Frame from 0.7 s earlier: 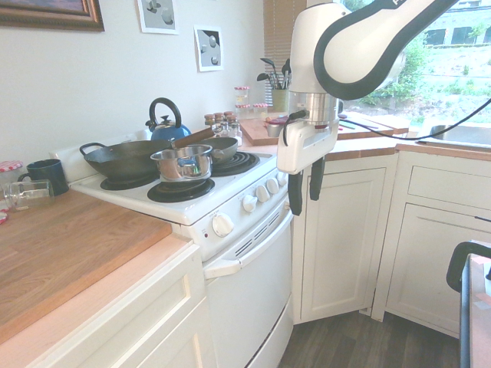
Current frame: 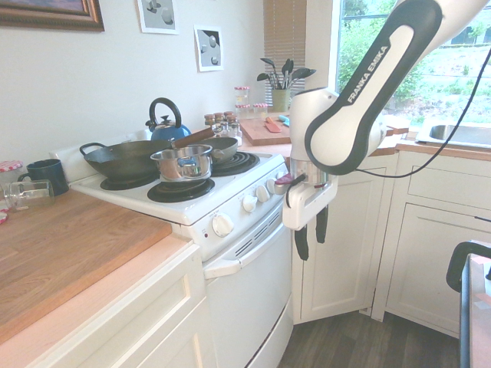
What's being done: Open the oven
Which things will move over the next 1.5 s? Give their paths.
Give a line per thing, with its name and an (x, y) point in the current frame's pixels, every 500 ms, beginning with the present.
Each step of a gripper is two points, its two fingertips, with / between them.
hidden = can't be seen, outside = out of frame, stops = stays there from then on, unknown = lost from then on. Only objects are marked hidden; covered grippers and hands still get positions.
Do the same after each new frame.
robot gripper: (305, 260)/(321, 243) (267, 257)/(283, 241) (248, 254)/(264, 239) (252, 261)/(268, 245)

